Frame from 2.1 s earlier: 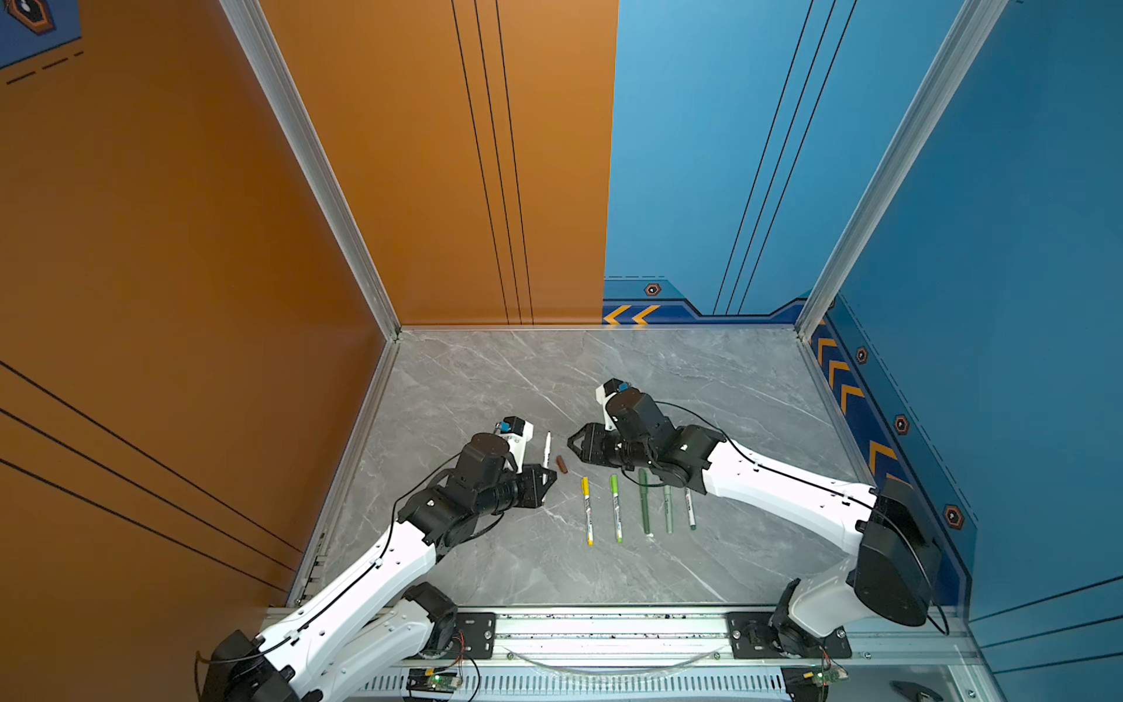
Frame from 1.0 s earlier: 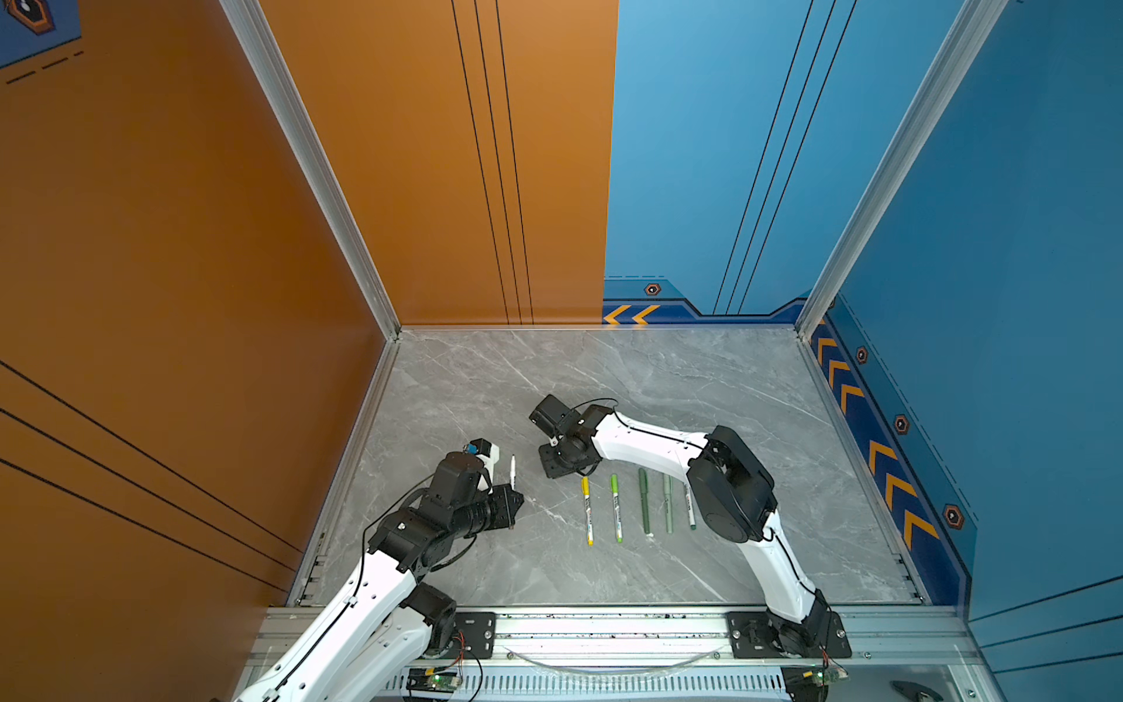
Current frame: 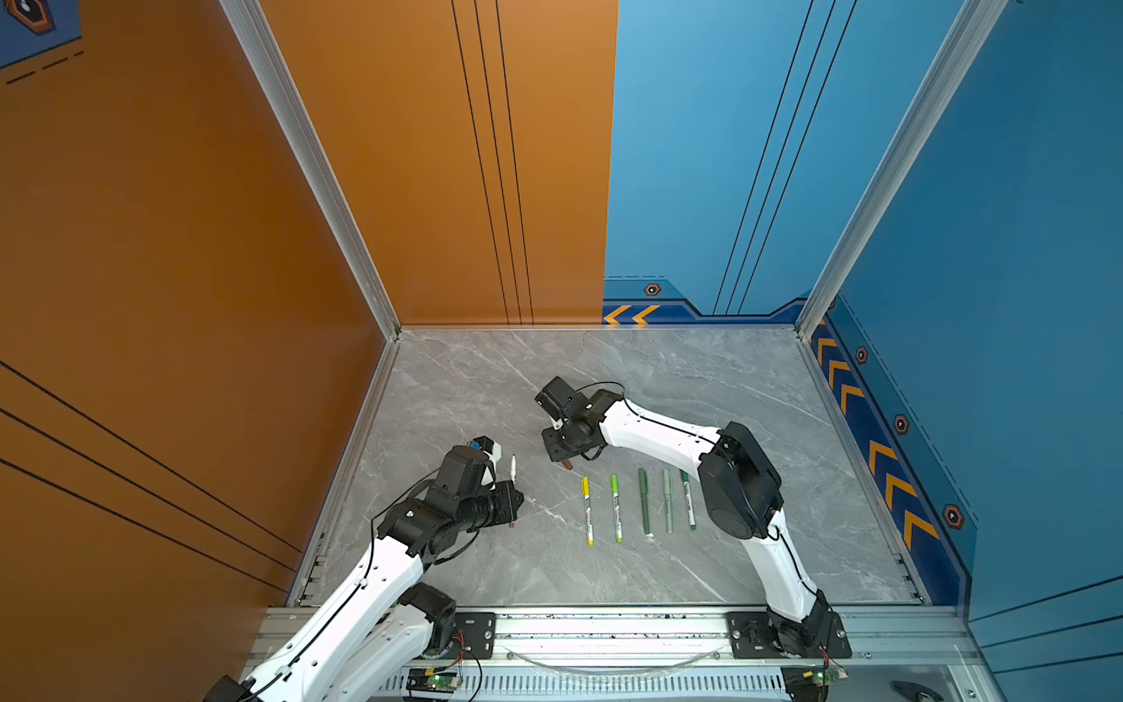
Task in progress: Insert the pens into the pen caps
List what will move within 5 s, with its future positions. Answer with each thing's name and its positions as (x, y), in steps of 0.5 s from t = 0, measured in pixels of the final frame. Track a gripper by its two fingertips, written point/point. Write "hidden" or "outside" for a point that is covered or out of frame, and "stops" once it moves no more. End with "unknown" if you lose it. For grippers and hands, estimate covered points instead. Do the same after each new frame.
white pen: (512, 490) (514, 484) (514, 484) (520, 481) (541, 482) (552, 479) (553, 475) (553, 474) (553, 474) stops
brown pen cap: (567, 463) (567, 463) hidden hidden hidden (563, 428) stops
robot's left gripper: (519, 496)/(523, 495) (521, 490)/(524, 489) (521, 489)/(525, 488) (525, 486)/(528, 485) (554, 492)/(557, 492) (563, 487)/(565, 488) (561, 483)/(564, 484) (561, 483)/(564, 483) (561, 481)/(564, 481) (564, 475)/(566, 475) (566, 469)/(569, 469)
robot's right gripper: (553, 451)/(564, 447) (559, 450)/(569, 447) (565, 462)/(569, 461) (565, 465)/(568, 464) (573, 401)/(576, 401) (561, 418)/(564, 419) (559, 426)/(562, 427) stops

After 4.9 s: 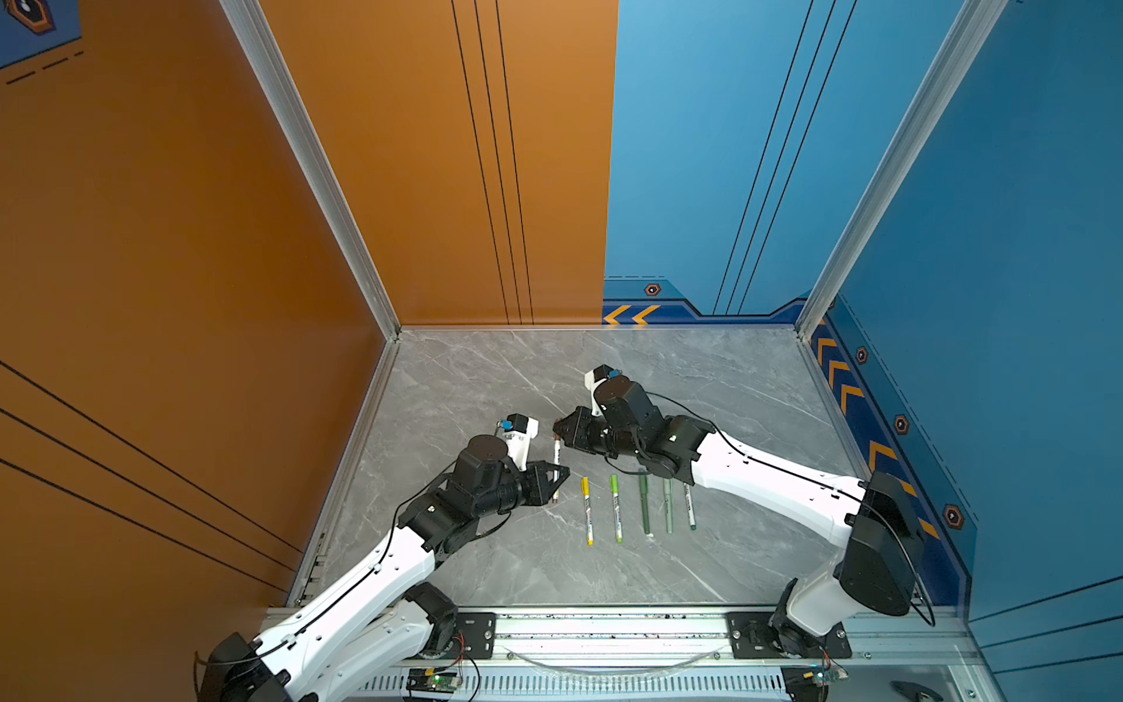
white pen: (556, 469) (555, 453) (546, 461) (537, 469) (543, 494) (548, 514) (553, 517) stops
brown pen cap: (556, 435) (555, 423) (546, 431) (538, 439) (546, 464) hidden hidden hidden (558, 490) stops
robot's left gripper: (566, 469)/(568, 469) (561, 451)/(564, 450) (555, 440)/(558, 439) (546, 463)/(549, 463) (552, 499)/(555, 499) (552, 521)/(555, 520) (554, 520)/(560, 519) (557, 516)/(565, 515) (508, 407)/(539, 404) (411, 424)/(456, 413) (420, 434)/(462, 425)
robot's right gripper: (555, 430)/(558, 431) (552, 424)/(555, 426) (544, 418)/(547, 419) (555, 406)/(567, 412) (610, 417)/(622, 425) (629, 416)/(640, 424) (637, 419)/(648, 427) (645, 419)/(656, 427) (701, 406)/(714, 416) (756, 448)/(778, 453) (756, 433)/(777, 438)

